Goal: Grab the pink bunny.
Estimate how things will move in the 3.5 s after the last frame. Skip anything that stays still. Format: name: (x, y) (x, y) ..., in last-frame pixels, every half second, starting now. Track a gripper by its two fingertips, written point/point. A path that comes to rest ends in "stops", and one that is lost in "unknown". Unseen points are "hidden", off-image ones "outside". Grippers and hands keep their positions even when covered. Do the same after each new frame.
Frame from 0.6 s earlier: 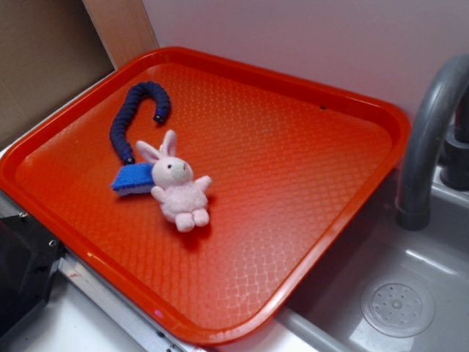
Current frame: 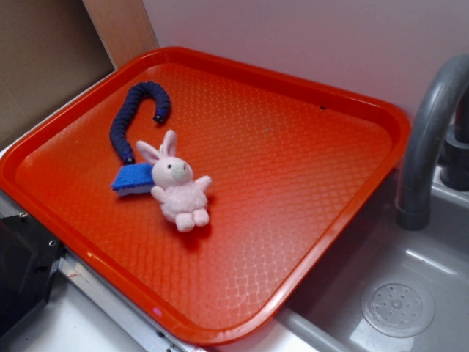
pink plush bunny: (177, 186) (177, 186) (177, 186) (178, 187) (180, 188) (193, 168) (152, 107) (107, 40)
blue sponge: (147, 178) (147, 178) (147, 178) (148, 179) (150, 180) (157, 171) stops
robot's right gripper: outside (44, 68)/(95, 66) (136, 159)/(190, 153) (160, 182)/(215, 181) (169, 192)/(223, 196) (191, 189)/(235, 196) (150, 112)/(181, 127) (104, 35)/(129, 51)

